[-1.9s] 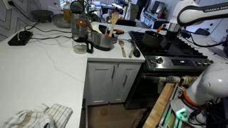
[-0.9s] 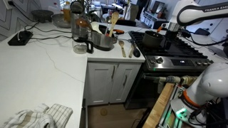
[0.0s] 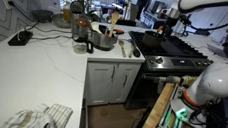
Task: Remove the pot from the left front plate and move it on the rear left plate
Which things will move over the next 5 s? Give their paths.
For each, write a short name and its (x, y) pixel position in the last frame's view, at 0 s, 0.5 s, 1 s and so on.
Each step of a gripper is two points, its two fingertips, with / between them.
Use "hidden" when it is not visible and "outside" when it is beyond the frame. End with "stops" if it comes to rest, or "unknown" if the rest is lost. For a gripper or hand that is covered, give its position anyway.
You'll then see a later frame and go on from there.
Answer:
dark pot with orange handle: (153, 39) (153, 39) (153, 39) (153, 39) (154, 37) (162, 31) (174, 27) (180, 26) (180, 26) (179, 30) (182, 30)
gripper: (162, 36)/(164, 41) (159, 34)/(161, 39) (156, 38)/(157, 41) (153, 41)/(154, 42) (155, 40)/(155, 40) (161, 34)/(161, 34) (173, 28)/(173, 28) (180, 26)/(179, 26) (179, 26)/(179, 26) (177, 29)/(177, 30) (180, 29)/(180, 29)

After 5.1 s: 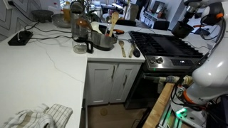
dark pot with orange handle: (182, 30) (181, 32) (180, 35) (181, 37) stops
gripper: (180, 29)/(180, 29) (179, 31)/(179, 32) (178, 34)/(178, 34) (179, 35)/(179, 35) (178, 35)/(178, 35) (179, 33)/(177, 34) (180, 30)/(175, 31) (184, 26)/(178, 27) (174, 26)/(169, 25) (164, 26)/(158, 25) (154, 26)/(149, 26)

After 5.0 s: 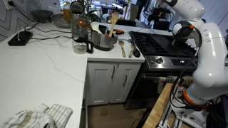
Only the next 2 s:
gripper: (154, 26)/(149, 26) (152, 27)/(147, 27) (149, 26)/(144, 26) (135, 25)/(130, 27) (128, 25)/(123, 28)

